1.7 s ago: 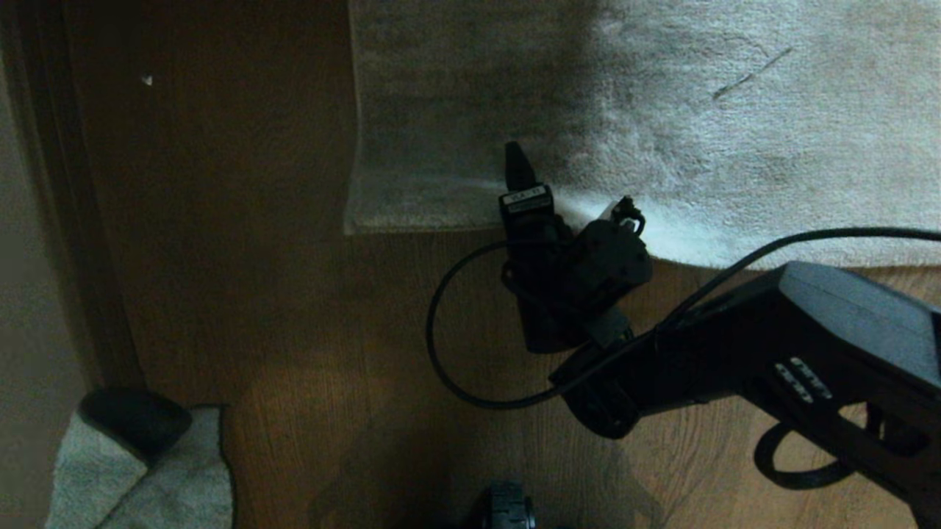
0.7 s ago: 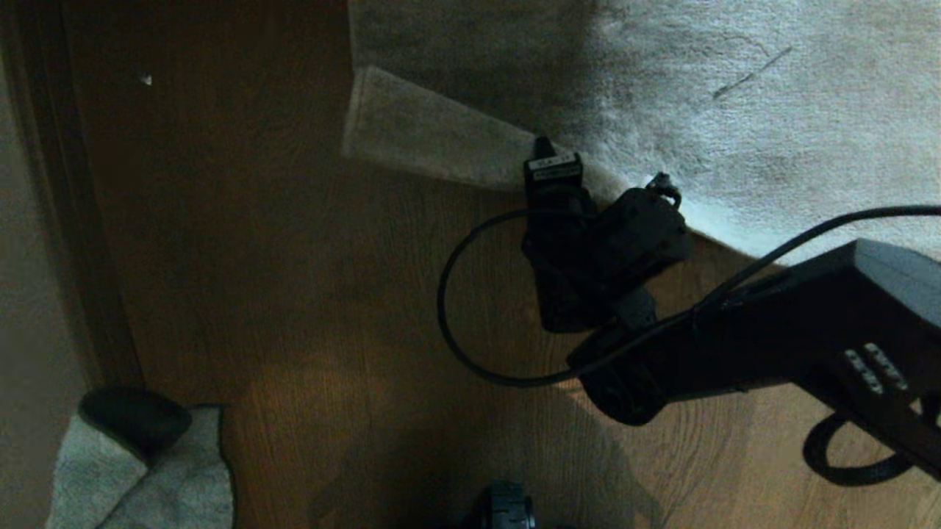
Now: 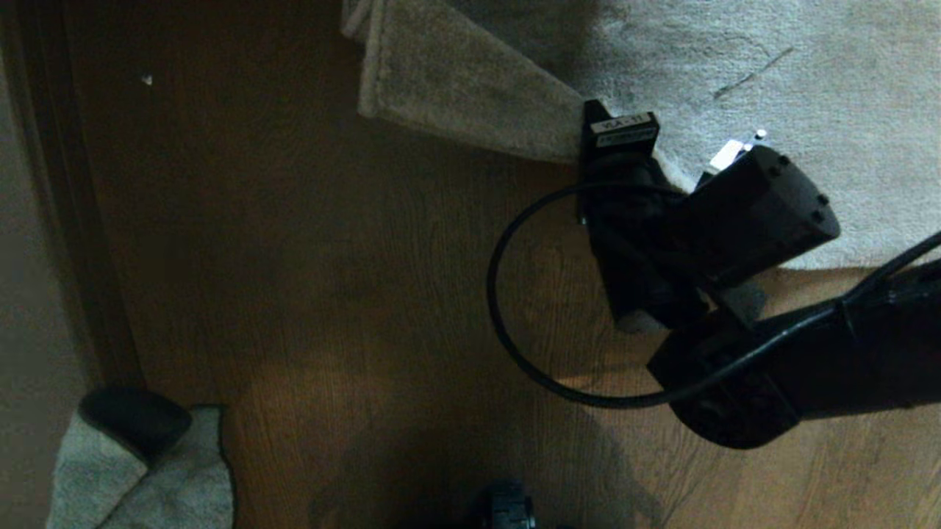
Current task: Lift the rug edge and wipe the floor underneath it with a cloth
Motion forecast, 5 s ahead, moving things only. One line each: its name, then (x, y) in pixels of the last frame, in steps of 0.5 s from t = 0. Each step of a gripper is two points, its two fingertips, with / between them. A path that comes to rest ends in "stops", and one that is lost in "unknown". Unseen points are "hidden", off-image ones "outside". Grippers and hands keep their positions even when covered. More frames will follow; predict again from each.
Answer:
light grey rug: (679, 109) (705, 103) (726, 98) (736, 96) stops
grey-green cleaning cloth: (143, 475) (143, 475) (143, 475) (143, 475) (143, 475) (143, 475) (144, 475) (145, 475) (148, 475) (148, 462) (184, 420)
robot's left gripper: outside outside outside outside outside outside outside outside outside outside (67, 488)/(69, 489)
robot's right gripper: (575, 108)/(574, 122) (625, 89)/(623, 104) (679, 67)/(675, 84) (727, 44)/(723, 61) (732, 39)/(727, 57) (734, 39)/(729, 57) (742, 21)/(736, 40) outside/(737, 14) outside outside outside

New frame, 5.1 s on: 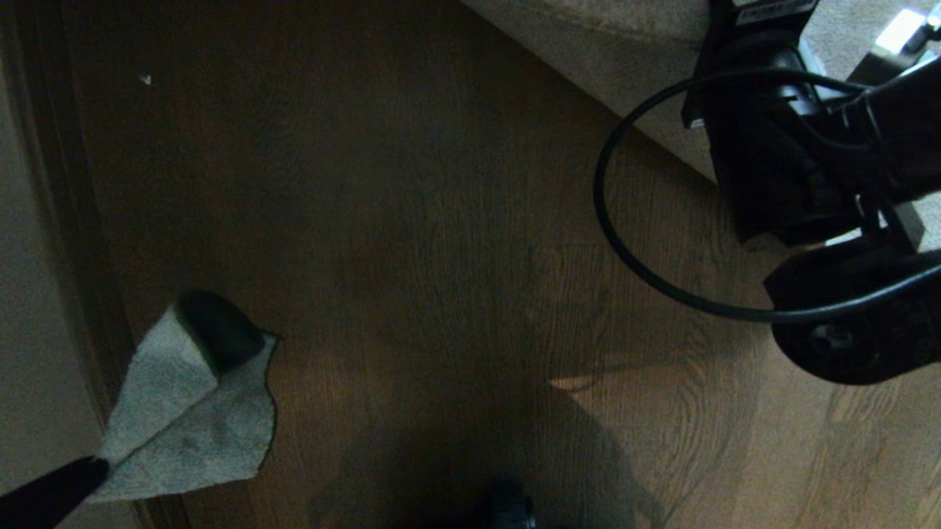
light grey rug: (737, 94) (729, 96) (722, 98) stops
grey-green cleaning cloth: (196, 407) (301, 363) (410, 316) (501, 283) (535, 328) (532, 319) (506, 304) (464, 285) (403, 275) (371, 291) (429, 328)
robot's left gripper: (98, 467)/(101, 468) (240, 434)/(242, 435) (388, 350)/(389, 351) (504, 316)/(506, 316) (552, 363)/(554, 364) (545, 354)/(547, 354) (485, 309)/(487, 310) (420, 283)/(422, 283) (342, 279)/(344, 279) (335, 320)/(337, 320) (433, 372)/(435, 373)
robot's right gripper: outside outside/(674, 10) (664, 15)/(663, 31) (663, 27)/(662, 42) (662, 30)/(662, 45) (666, 30)/(665, 45) (666, 31)/(665, 45) (666, 30)/(665, 45) (665, 30)/(664, 45) (658, 32)/(658, 47) (656, 34)/(655, 49)

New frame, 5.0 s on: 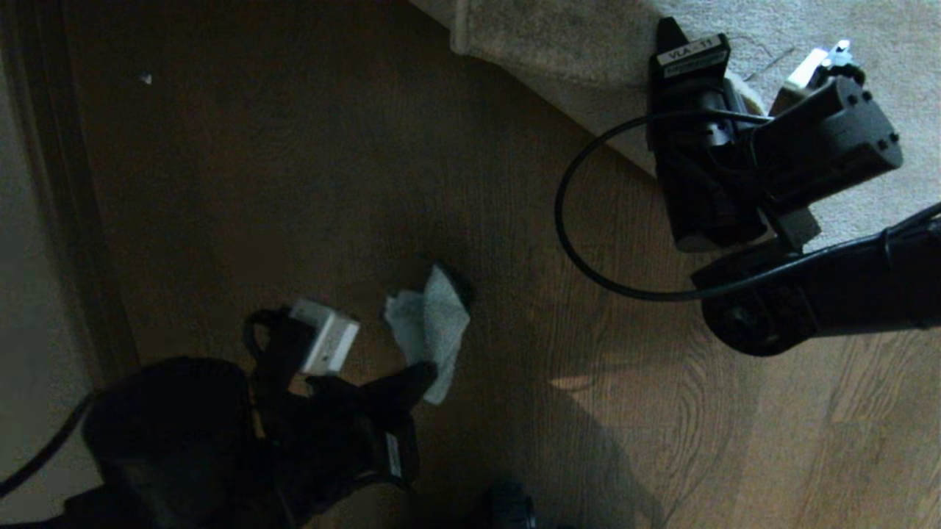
grey-green cleaning cloth: (429, 328) (537, 332) (509, 305) (474, 268) (399, 260) (401, 287) (435, 324) (477, 356) (521, 348) (527, 337) (522, 310)
robot's left gripper: (433, 372)/(435, 373) (552, 381)/(554, 382) (514, 342)/(516, 342) (440, 271)/(442, 271) (364, 275)/(366, 275) (307, 329)/(309, 329) (361, 367)/(363, 367) (474, 406)/(476, 407) (529, 400)/(531, 401) (539, 381)/(541, 382) (506, 311)/(508, 312)
robot's right gripper: (656, 34)/(655, 49) (651, 42)/(651, 56) (649, 43)/(649, 57) (647, 44)/(647, 58) (638, 43)/(638, 57) (635, 44)/(636, 58) (635, 46)/(635, 60) (635, 47)/(636, 61) (628, 55)/(629, 69) stops

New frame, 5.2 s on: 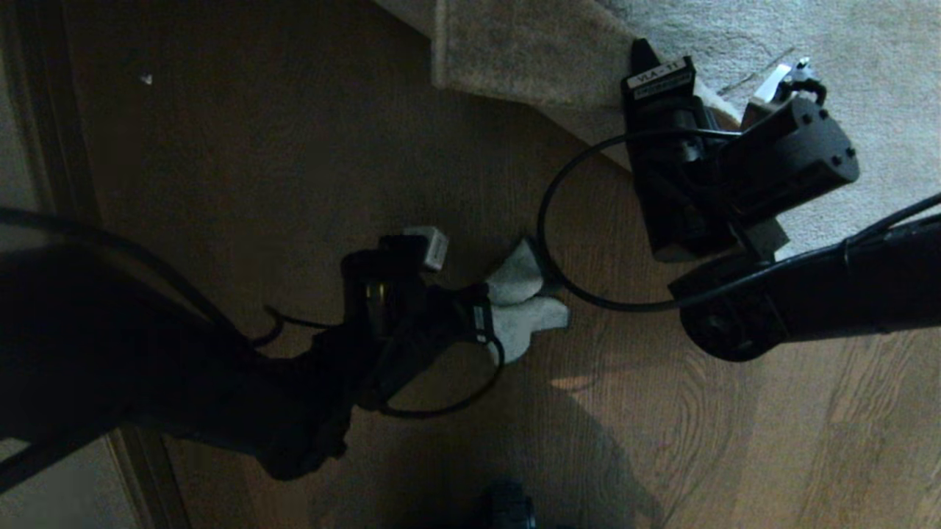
grey-green cleaning cloth: (520, 300) (488, 271) (438, 257) (389, 279) (394, 292) (435, 283) (463, 241) (462, 229) (458, 223) (424, 203) (386, 182)
robot's left gripper: (486, 292)/(488, 292) (449, 256)/(450, 256) (408, 256)/(410, 255) (352, 309)/(354, 309) (361, 339)/(363, 339) (426, 315)/(428, 316) (467, 252)/(469, 252) (469, 225)/(471, 225) (419, 201)/(420, 200) (375, 171)/(377, 171) (333, 162)/(334, 162)
robot's right gripper: (630, 57)/(632, 70) (629, 56)/(631, 69) (629, 53)/(630, 66) (623, 55)/(624, 68) (622, 55)/(624, 69) (620, 58)/(622, 71) (617, 62)/(619, 75) (618, 61)/(620, 74) (617, 62)/(618, 75) (613, 63)/(615, 76) (608, 63)/(610, 76)

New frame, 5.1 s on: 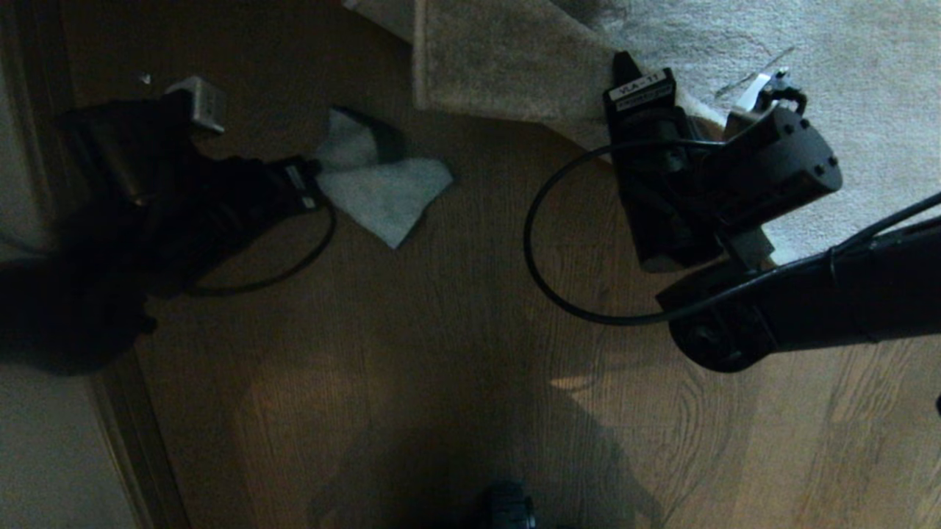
grey-green cleaning cloth: (376, 176) (313, 192) (271, 245) (244, 307) (208, 381) (179, 453) (186, 478) (200, 491) stops
robot's left gripper: (316, 167)/(318, 166) (258, 196)/(260, 195) (221, 254)/(223, 254) (185, 324)/(187, 324) (134, 416)/(137, 416) outside outside outside outside outside outside
robot's right gripper: (606, 62)/(608, 76) (603, 63)/(605, 76) (602, 63)/(604, 76) (602, 62)/(604, 75) (601, 64)/(603, 77) (597, 69)/(599, 82) (595, 71)/(598, 83) stops

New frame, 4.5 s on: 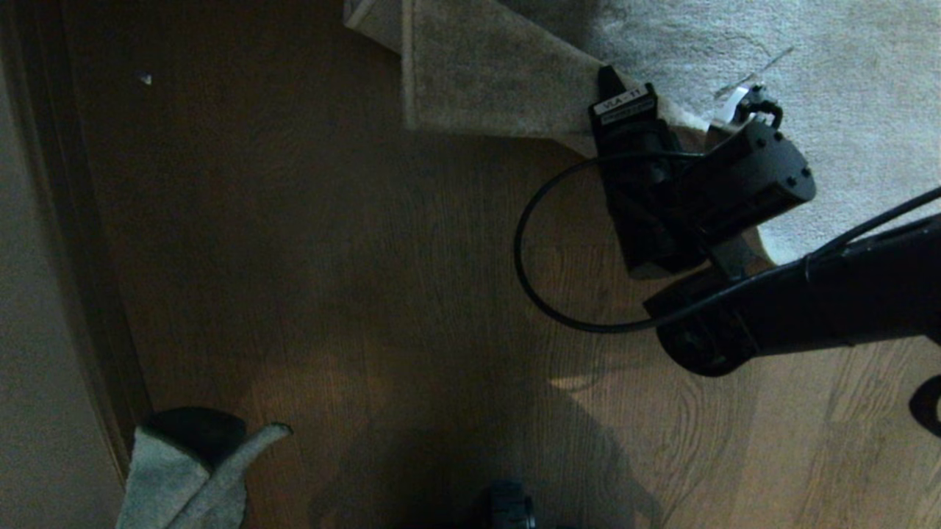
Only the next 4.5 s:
grey-green cleaning cloth: (190, 488) (195, 494) (196, 495) (196, 495) (176, 492) (154, 483) (146, 478) stops
robot's right gripper: (591, 77)/(594, 89) (592, 76)/(594, 88) (595, 72)/(597, 84) (597, 69)/(599, 82) (597, 69)/(599, 81) (597, 69)/(599, 81) (598, 67)/(601, 80) (598, 47)/(605, 86) (563, 19)/(576, 88) (466, 9)/(496, 105)

